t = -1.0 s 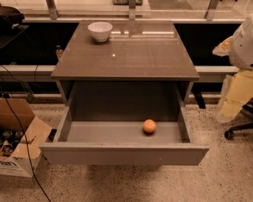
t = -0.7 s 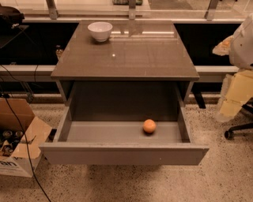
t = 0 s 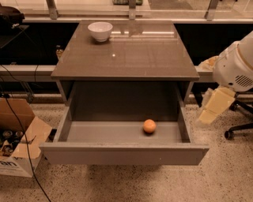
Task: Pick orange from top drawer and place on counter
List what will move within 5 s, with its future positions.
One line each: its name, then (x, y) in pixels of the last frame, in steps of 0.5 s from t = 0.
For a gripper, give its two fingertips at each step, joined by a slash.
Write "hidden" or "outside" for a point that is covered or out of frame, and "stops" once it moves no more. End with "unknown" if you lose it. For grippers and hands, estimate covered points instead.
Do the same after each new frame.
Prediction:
orange: (149, 126) (149, 126) (149, 126) (149, 126) (149, 126) (149, 126) (149, 126) (151, 127) (156, 125) (161, 103) (167, 81)
robot gripper: (199, 66)/(200, 125) (187, 77)/(185, 128) (180, 84)/(174, 133) (168, 94)/(159, 135) (160, 101)/(149, 136) (154, 104)/(143, 135) (152, 110)/(142, 134) (149, 120)/(146, 133) (153, 120)/(151, 131) (159, 98)/(158, 110) (164, 76)/(164, 89)

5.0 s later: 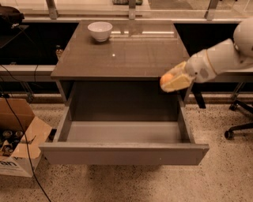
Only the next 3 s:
orange: (167, 81) (168, 59) (168, 56) (160, 54) (153, 51) (146, 49) (139, 46)
robot gripper: (164, 76)/(164, 89) (165, 54)/(164, 68) (166, 51)/(164, 65) (159, 49)/(156, 62) (152, 47)/(149, 59) (145, 44)/(142, 55) (138, 42)/(135, 52)

